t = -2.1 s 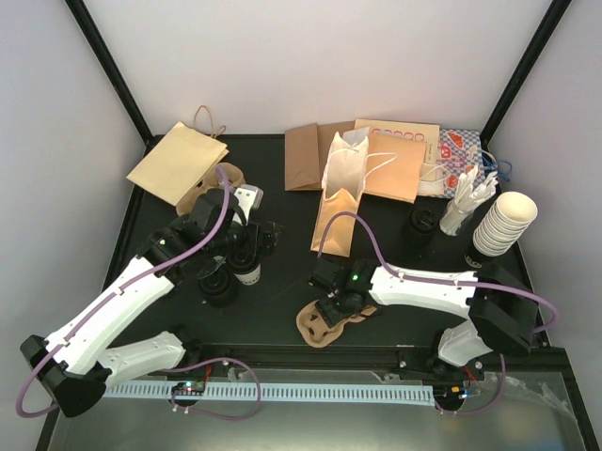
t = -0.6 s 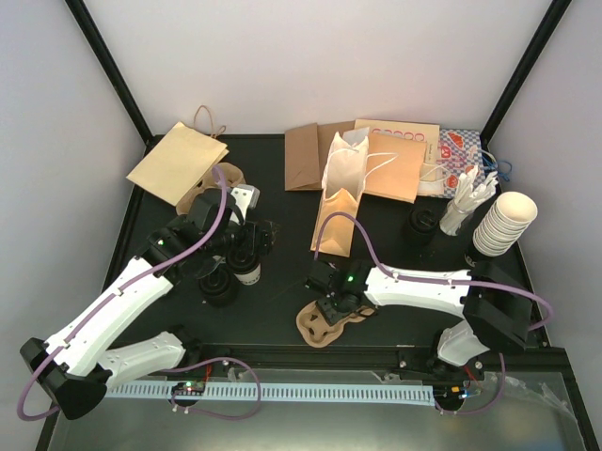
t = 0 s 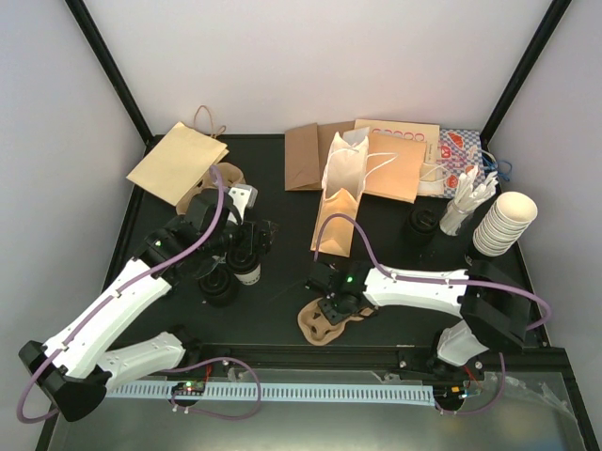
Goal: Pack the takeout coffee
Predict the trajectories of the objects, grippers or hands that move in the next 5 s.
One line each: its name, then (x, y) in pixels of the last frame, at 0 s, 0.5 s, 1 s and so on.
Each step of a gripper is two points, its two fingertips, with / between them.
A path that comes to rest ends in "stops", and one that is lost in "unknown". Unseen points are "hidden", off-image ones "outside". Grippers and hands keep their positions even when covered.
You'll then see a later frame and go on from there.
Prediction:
brown pulp cup carrier: (337, 315) (334, 293) (355, 257) (396, 236) (418, 222) (403, 222) (375, 228) (345, 237) (332, 243) (335, 248) (338, 252)
tan paper bag with white handles: (340, 195) (340, 195) (340, 195) (340, 195) (339, 196) (331, 203) (307, 220) (307, 231) (312, 231) (317, 233) (322, 235)
robot's left gripper: (243, 220)/(277, 228) (238, 219)/(273, 226) (255, 207)/(287, 210) (304, 170)/(340, 174) (316, 174)/(335, 178) (315, 179)/(315, 179) (294, 206)/(294, 206) (298, 216)/(298, 216) (295, 210)/(295, 210) (299, 215)/(299, 215) (303, 218)/(303, 218)
robot's right gripper: (330, 313)/(342, 305) (325, 292)/(339, 284) (347, 257)/(363, 250) (399, 222)/(418, 218) (419, 214)/(438, 211) (402, 217)/(419, 212) (373, 226)/(386, 219) (344, 234)/(354, 226) (328, 237)/(335, 227) (334, 228)/(339, 217) (337, 247)/(341, 238)

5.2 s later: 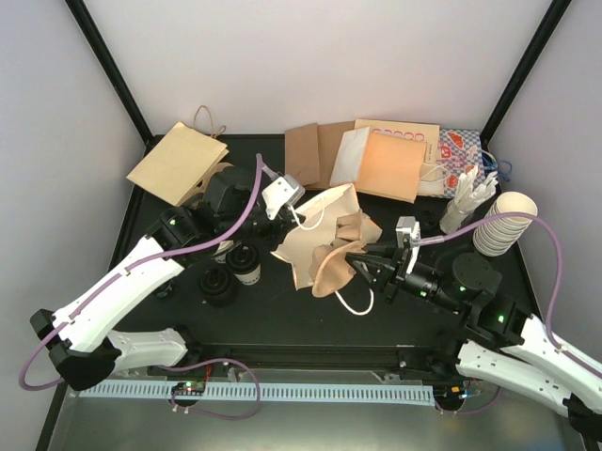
tan paper bag with white handles: (325, 236) (323, 240) (319, 243) (318, 244) (319, 246) (319, 248) (319, 251) (319, 251) (321, 251) (323, 250) (328, 249)
robot's left gripper: (303, 218)/(303, 219) (306, 223)/(306, 223) (306, 231)/(306, 231) (306, 235)/(306, 235) (309, 236)/(309, 236) (313, 240)/(313, 240) (313, 241)/(313, 241) (313, 241)/(313, 241) (310, 238)/(310, 238) (313, 242)/(314, 242) (316, 244)/(317, 245)
robot's right gripper: (346, 256)/(351, 248) (336, 259)/(342, 252) (333, 254)/(341, 248) (335, 249)/(344, 243) (336, 256)/(346, 250) (350, 244)/(361, 240) (351, 244)/(363, 241) (349, 243)/(361, 241) (344, 254)/(355, 250) (339, 255)/(350, 250) (337, 253)/(348, 249)

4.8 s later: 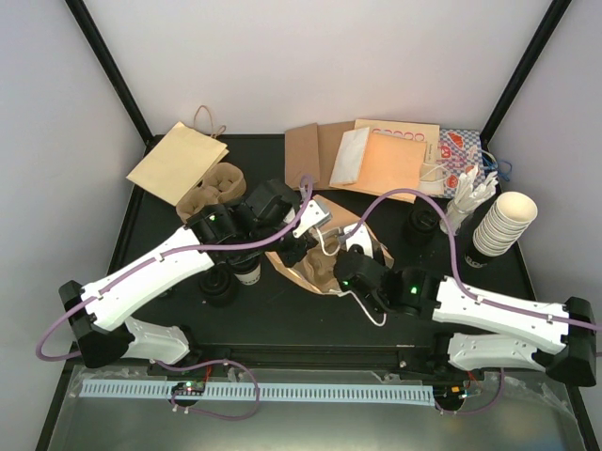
brown pulp cup carrier: (334, 263) (333, 264) (333, 268) (333, 272) (333, 274) (334, 273) (332, 273) (328, 274) stops
tan paper bag with white handles: (326, 248) (331, 250) (335, 257) (335, 268) (337, 270) (339, 268) (338, 267) (332, 268) stops
robot's left gripper: (315, 243)/(316, 243) (321, 246)/(322, 247) (327, 248)/(328, 249) (328, 245)/(330, 247) (329, 238)/(336, 246) (323, 229)/(323, 229) (327, 231)/(328, 232) (319, 228)/(336, 242) (269, 201)/(300, 207) (285, 212)/(312, 216) (292, 215)/(320, 223)
robot's right gripper: (339, 252)/(350, 248) (337, 253)/(347, 249) (338, 255)/(349, 250) (332, 264)/(342, 258) (332, 268)/(341, 263) (340, 265)/(350, 260) (333, 270)/(342, 264) (326, 269)/(335, 263) (326, 271)/(334, 266) stops

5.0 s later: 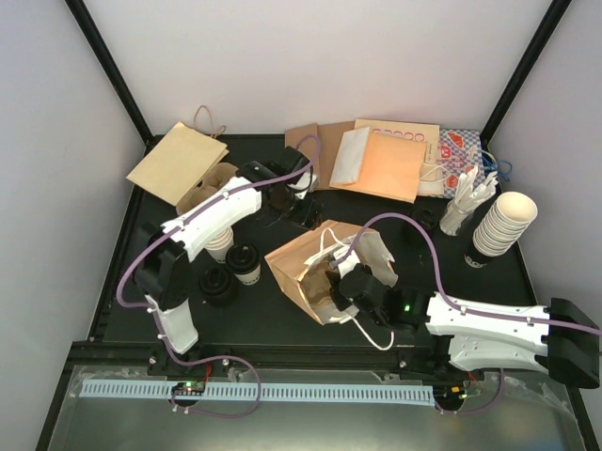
robot's left gripper: (292, 216)/(320, 224) (292, 226)/(317, 233) (298, 232)/(320, 238) (300, 235)/(322, 241) (300, 237)/(322, 242) (291, 218)/(321, 227) (259, 209)/(285, 225) (299, 300)/(305, 336) (323, 298)/(330, 329) (329, 309)/(333, 330) (340, 322)/(340, 322)
robot's right gripper: (327, 274)/(336, 268) (325, 274)/(334, 269) (318, 284)/(326, 277) (316, 281)/(326, 274) (313, 280)/(323, 274) (314, 279)/(323, 273) (313, 274)/(323, 268) stops

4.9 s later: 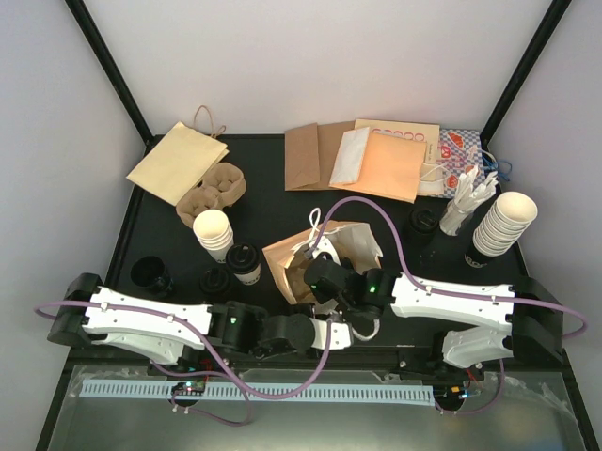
tan paper bag with white handles: (323, 264) (323, 264) (323, 264) (323, 265) (322, 268) (321, 270) (322, 271) (323, 272) (325, 272) (328, 274) (329, 275)
robot's left gripper: (339, 320)/(339, 321) (339, 321)/(340, 325) (331, 306)/(334, 327) (336, 306)/(338, 328) (342, 322)/(342, 322) (345, 336)/(345, 336) (346, 335)/(346, 335) (347, 338)/(347, 338) (349, 310)/(350, 350) (293, 230)/(317, 269) (267, 197)/(297, 210)

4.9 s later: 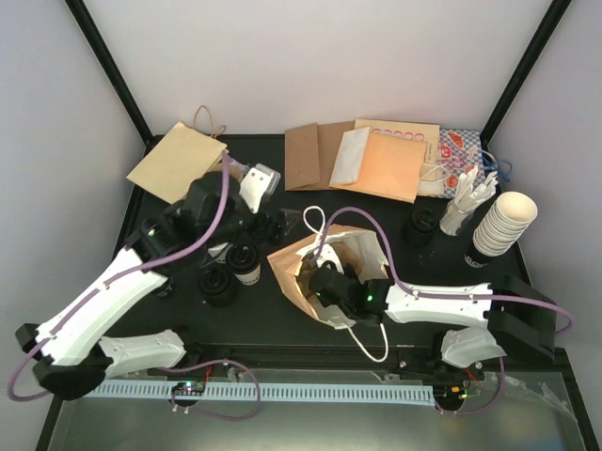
brown pulp cup carrier: (326, 269) (325, 276) (325, 277) (331, 276) (351, 270) (343, 270) (332, 274) (326, 275) stops
tan paper bag with white handles: (329, 274) (328, 279) (327, 279) (333, 279) (354, 277) (345, 276) (333, 278) (327, 281) stops
robot's left gripper: (268, 197)/(298, 214) (279, 208)/(305, 215) (290, 218)/(314, 222) (278, 219)/(304, 225) (284, 217)/(310, 221) (286, 222)/(311, 226) (289, 227)/(313, 230) (298, 227)/(321, 231) (307, 234)/(328, 238) (311, 237)/(330, 241) (312, 240)/(331, 244)
robot's right gripper: (319, 273)/(327, 268) (318, 279)/(326, 273) (316, 279)/(324, 274) (319, 278)/(328, 273) (346, 273)/(356, 270) (334, 271)/(343, 268) (327, 272)/(336, 269) (322, 276)/(332, 274) (321, 275)/(331, 272) stops

